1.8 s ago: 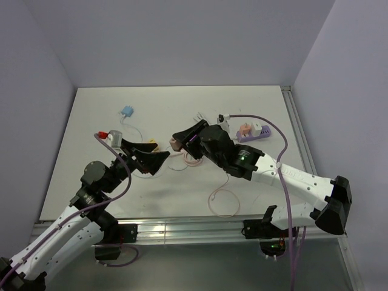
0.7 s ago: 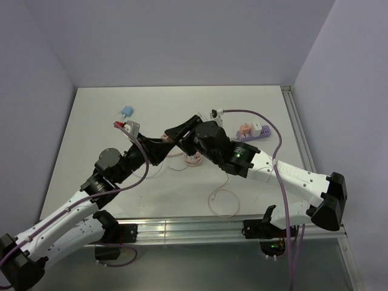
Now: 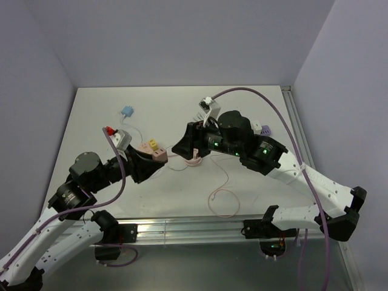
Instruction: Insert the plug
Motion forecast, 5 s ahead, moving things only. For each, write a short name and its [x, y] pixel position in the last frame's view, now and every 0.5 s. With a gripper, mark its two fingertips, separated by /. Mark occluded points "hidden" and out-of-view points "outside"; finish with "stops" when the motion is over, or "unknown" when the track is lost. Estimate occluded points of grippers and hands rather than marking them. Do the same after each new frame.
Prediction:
robot's left gripper: [160, 158]/[163, 162] [161, 160]/[165, 163] [160, 161]/[163, 166] [159, 162]/[162, 166] [120, 146]/[141, 153] [95, 149]/[114, 148] stops
robot's right gripper: [172, 148]/[185, 143] [155, 156]/[170, 150] [156, 161]/[166, 156] [155, 162]/[164, 157] [154, 150]/[164, 144] [137, 147]/[145, 141] [127, 143]/[135, 137] [135, 142]/[143, 137] [138, 144]/[145, 139] [138, 143]/[146, 138] [141, 144]/[148, 139]

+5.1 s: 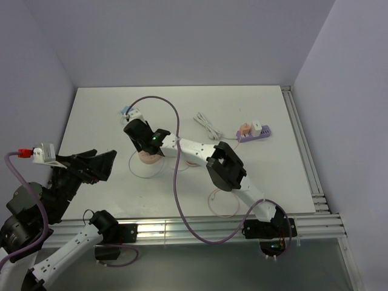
robot's right gripper: [141, 144]/[149, 139] [143, 144]/[151, 140] [142, 144]/[151, 140] [140, 143]/[153, 136] [146, 134]/[146, 134] [150, 139]/[150, 139] [149, 137]/[149, 137] [148, 136]/[148, 136] [148, 139]/[148, 139] [146, 131]/[146, 131] [145, 140]/[145, 140]

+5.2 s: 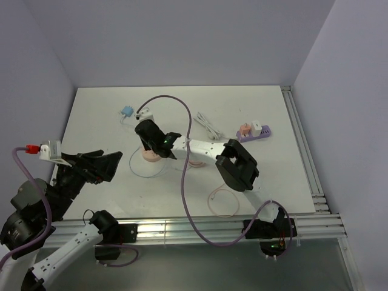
blue charger plug with cable: [127, 112] [127, 112] [127, 112] [127, 112] [127, 112] hidden [127, 110] [123, 118] [128, 129] [138, 136] [137, 134]
robot's left gripper: [102, 150]/[120, 151] [103, 151]/[121, 151] [106, 151]/[124, 151] [129, 142]/[150, 138] [116, 123]/[134, 110] [122, 133]/[135, 118] [128, 124]/[129, 123] [120, 111]/[120, 111] [125, 109]/[125, 109] [130, 115]/[130, 115] [131, 116]/[131, 116]
robot's right gripper: [147, 139]/[147, 139] [153, 133]/[153, 133] [154, 138]/[154, 138] [160, 127]/[164, 126] [192, 151]/[207, 150] [205, 160]/[220, 158] [207, 160]/[222, 158] [195, 158]/[211, 155] [182, 154]/[198, 148] [169, 146]/[185, 135] [158, 129]/[174, 118]

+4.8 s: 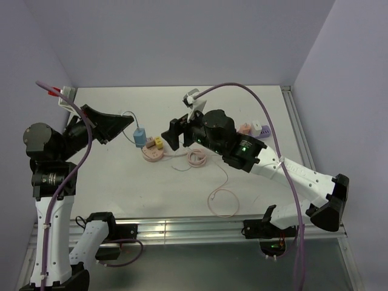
blue charger plug with cable: [140, 137] [132, 127] [136, 129] [137, 129] hidden [163, 146] [171, 148] [162, 144] [158, 139] [156, 140] [155, 139]
robot's left gripper: [132, 117]/[132, 117] [130, 116]/[130, 116] [133, 118]/[133, 118] [133, 119]/[133, 119] [134, 120]/[136, 119] [133, 132]/[139, 132] [144, 142]/[147, 148] [149, 144]/[149, 152] [153, 142]/[153, 148] [155, 142]/[154, 144] [154, 142]/[155, 145]
robot's right gripper: [162, 133]/[179, 122] [145, 135]/[161, 122] [135, 136]/[153, 123] [129, 132]/[146, 122] [134, 130]/[142, 126] [160, 146]/[166, 142] [165, 149]/[167, 143] [157, 142]/[157, 138] [153, 138]/[153, 134] [150, 138]/[150, 134] [151, 145]/[159, 134]

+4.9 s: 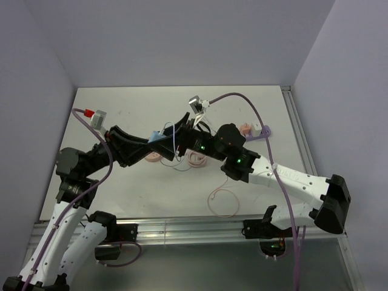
blue charger plug with cable: [156, 139] [147, 139] [150, 155] [153, 165] [152, 165] [153, 165] [148, 147] [130, 137] [141, 147] [145, 149] [147, 150]
robot's left gripper: [155, 142]/[155, 145] [144, 141]/[147, 145] [148, 158]/[150, 163] [149, 163]/[150, 169] [150, 163]/[151, 169] [151, 163]/[151, 168] [131, 144]/[146, 147] [81, 152]/[101, 142] [85, 152]/[105, 145] [89, 151]/[109, 144] [92, 150]/[112, 143]
robot's right gripper: [148, 143]/[154, 133] [187, 141]/[202, 132] [184, 130]/[196, 111] [166, 160]/[164, 142] [158, 168]/[155, 154] [155, 164]/[154, 161] [148, 149]/[150, 143] [124, 135]/[130, 132] [137, 148]/[142, 145] [141, 150]/[146, 147] [141, 147]/[147, 144]

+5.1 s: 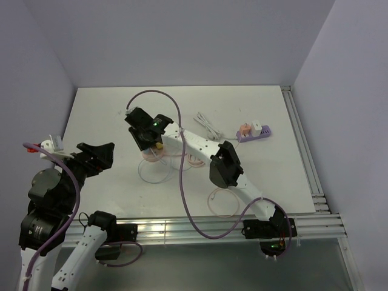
blue charger plug with cable: [147, 150] [147, 150] [147, 150] [155, 152] [162, 156] stops
round pink power socket: [153, 152] [153, 152] [153, 152] [161, 154] [169, 158] stops
yellow adapter: [159, 143] [159, 143] [159, 143] [167, 145] [174, 148] [175, 148] stops
coiled pink power cord: [196, 158] [196, 158] [196, 158] [204, 159] [212, 159] stops
robot's left gripper: [92, 150]/[112, 143] [92, 150]/[112, 143] [94, 150]/[113, 143] [96, 150]/[115, 144] [96, 150]/[115, 143] [126, 159]/[141, 151] [144, 175]/[152, 167] [149, 174]/[156, 167] [157, 171]/[157, 171] [159, 178]/[159, 178] [162, 184]/[162, 184]
robot's right gripper: [142, 148]/[147, 145] [142, 149]/[147, 146] [143, 149]/[148, 147] [152, 153]/[157, 150] [158, 156]/[162, 153] stops

